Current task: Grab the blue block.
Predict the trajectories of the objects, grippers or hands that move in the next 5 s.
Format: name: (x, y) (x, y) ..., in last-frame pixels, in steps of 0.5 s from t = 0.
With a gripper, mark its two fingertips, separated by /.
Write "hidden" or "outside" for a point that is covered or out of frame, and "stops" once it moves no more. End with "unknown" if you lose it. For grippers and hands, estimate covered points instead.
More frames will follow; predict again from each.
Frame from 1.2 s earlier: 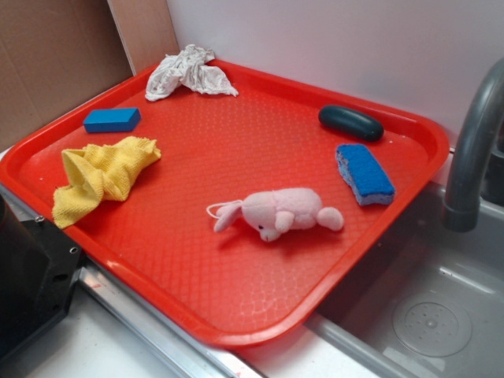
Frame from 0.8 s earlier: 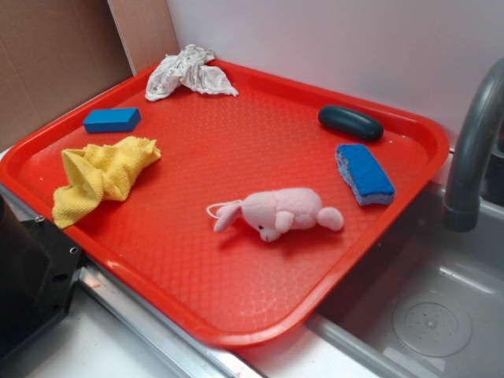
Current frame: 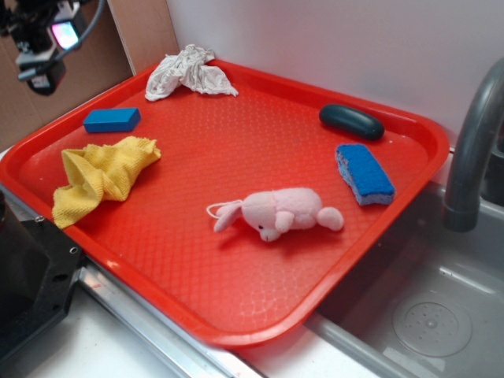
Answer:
blue block: (112, 120) (112, 118) (110, 112) (108, 105) (115, 119) (119, 127) (119, 127) (114, 126) (111, 95) (105, 58) (99, 21)
robot's right gripper: (78, 49)/(63, 83) (111, 97)/(97, 126) (155, 108)/(144, 134) (152, 99)/(146, 120) (139, 70)/(134, 96) (140, 92)/(134, 122) (122, 114)/(115, 145) (134, 122)/(128, 146) (127, 87)/(128, 111) (140, 4)/(157, 20) outside/(142, 11)

